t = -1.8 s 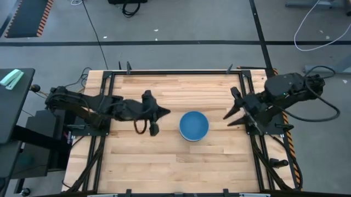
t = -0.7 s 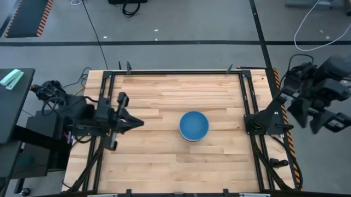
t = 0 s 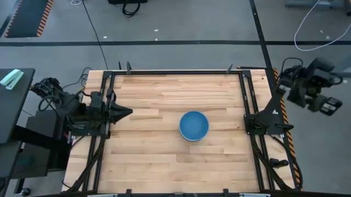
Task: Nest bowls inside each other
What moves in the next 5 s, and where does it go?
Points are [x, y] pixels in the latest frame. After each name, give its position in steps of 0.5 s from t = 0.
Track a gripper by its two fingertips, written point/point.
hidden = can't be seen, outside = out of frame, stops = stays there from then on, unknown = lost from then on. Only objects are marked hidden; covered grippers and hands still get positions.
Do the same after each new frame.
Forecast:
robot's left gripper: [133, 111]/[133, 112] [130, 117]/[130, 118] [122, 130]/[121, 132] [117, 128]/[117, 129] [114, 124]/[113, 125] [115, 124]/[114, 125] [115, 123]/[115, 124] [120, 128]/[120, 129] [120, 130]/[119, 132] [118, 129]/[118, 130] [116, 128]/[115, 129]
robot's right gripper: [313, 114]/[303, 110] [297, 127]/[288, 124] [292, 142]/[284, 139] [291, 142]/[283, 139] [295, 138]/[287, 135] [300, 128]/[292, 125] [303, 124]/[295, 121] [289, 137]/[282, 134] [277, 140]/[270, 138] [276, 141]/[269, 138] [274, 143]/[267, 140]

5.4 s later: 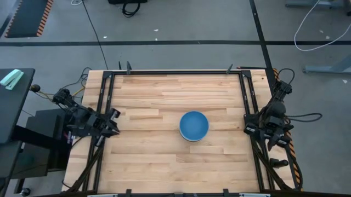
robot's left gripper: [119, 132]/[119, 134] [123, 136]/[123, 137] [128, 128]/[127, 129] [132, 120]/[132, 122] [134, 117]/[134, 118] [135, 117]/[135, 118] [135, 117]/[135, 119] [133, 131]/[133, 132] stops
robot's right gripper: [270, 150]/[263, 148] [258, 153]/[252, 149] [234, 137]/[230, 132] [222, 121]/[220, 116] [219, 108]/[219, 104] [219, 105]/[219, 101] stops

